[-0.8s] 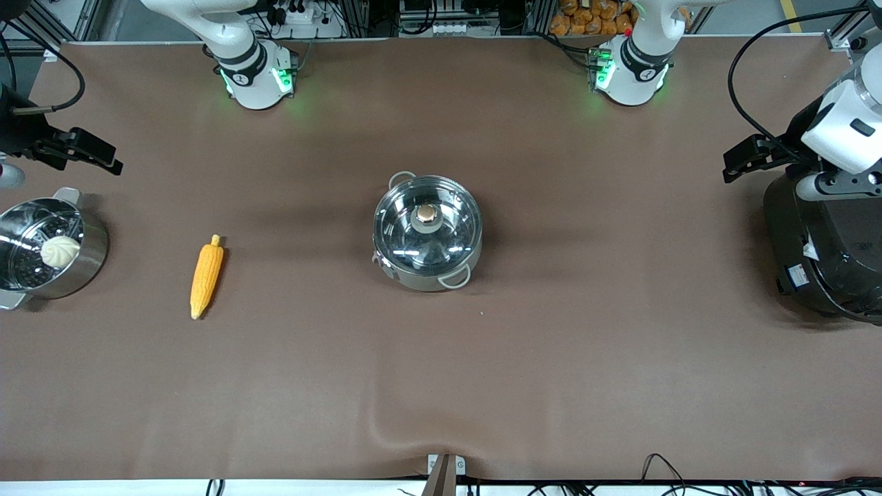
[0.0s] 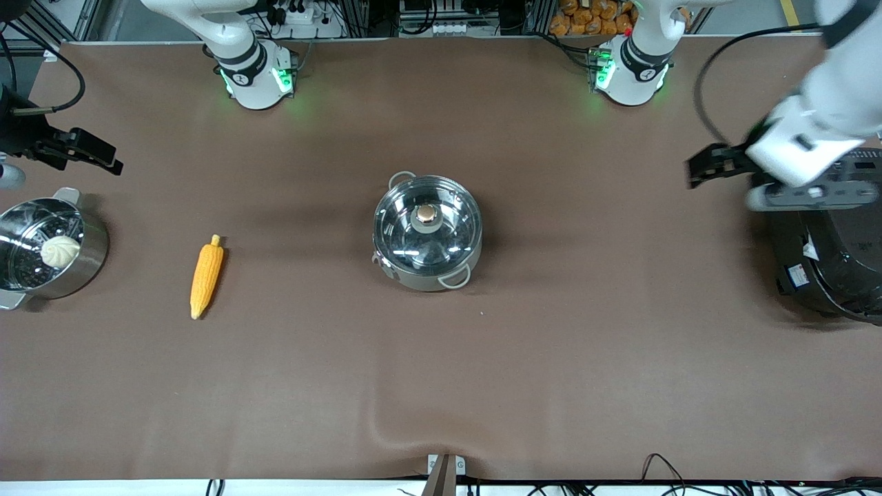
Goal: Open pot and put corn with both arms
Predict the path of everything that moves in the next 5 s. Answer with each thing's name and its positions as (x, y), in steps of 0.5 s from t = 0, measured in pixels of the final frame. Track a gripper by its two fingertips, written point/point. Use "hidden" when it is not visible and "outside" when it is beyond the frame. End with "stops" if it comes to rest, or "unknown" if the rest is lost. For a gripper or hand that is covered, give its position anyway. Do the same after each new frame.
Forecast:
yellow corn cob: (207, 277) (207, 277) (207, 277) (207, 277) (207, 277) (207, 277) (207, 277) (208, 277) (218, 273) (235, 266) (274, 251)
glass pot lid with knob: (427, 225) (427, 225) (427, 225) (427, 225) (427, 225) (427, 225) (428, 224) (473, 220) (539, 226) (600, 240) (641, 250)
robot's left gripper: (693, 184)/(750, 183) (526, 210)/(573, 194) (430, 210)/(468, 188) (412, 228)/(443, 202) (412, 227)/(437, 205) (415, 227)/(435, 209) (418, 225)/(434, 211) (441, 207)/(458, 192) (585, 238)/(607, 224) (662, 247)/(682, 239) (637, 246)/(654, 239)
robot's right gripper: (67, 165)/(119, 170) (70, 172)/(120, 177) (98, 227)/(143, 231) (147, 257)/(185, 262) (166, 269)/(203, 272) (178, 274)/(214, 276) (184, 274)/(219, 276) (190, 275)/(218, 276) (197, 279)/(214, 280) (201, 278)/(215, 279) (270, 249)/(286, 252)

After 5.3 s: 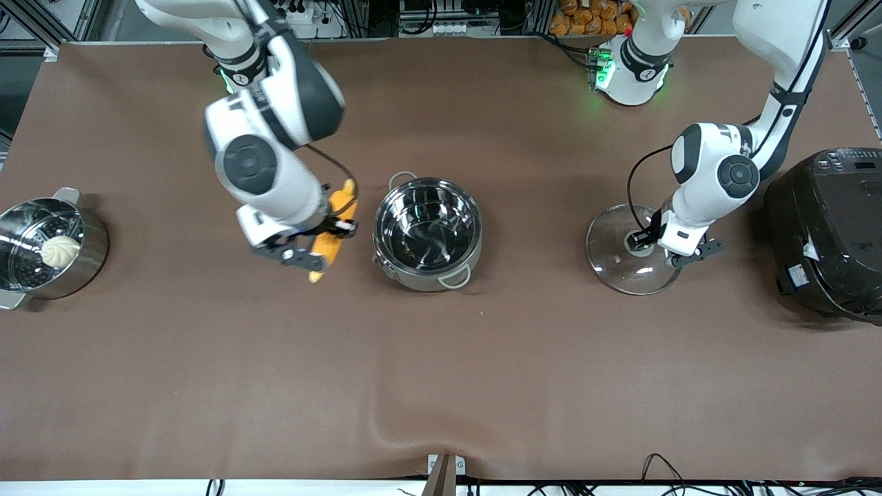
yellow corn cob: (333, 230) (384, 226) (407, 225) (414, 229) (426, 234) stops
robot's left gripper: (633, 248)/(651, 241) (680, 278)/(712, 262) (718, 264)/(756, 246) (729, 244)/(773, 227) (731, 235)/(776, 218) (739, 220)/(786, 203) (735, 204)/(785, 191) (737, 196)/(789, 184) (743, 192)/(797, 181) stops
robot's right gripper: (327, 228)/(343, 233) (377, 224)/(391, 230) (402, 220)/(415, 228) (409, 225)/(421, 234) (402, 217)/(432, 241) (369, 231)/(401, 257) (183, 206)/(227, 224) (55, 188)/(109, 191) (36, 177)/(90, 181) (42, 171)/(96, 175) (36, 161)/(91, 165)

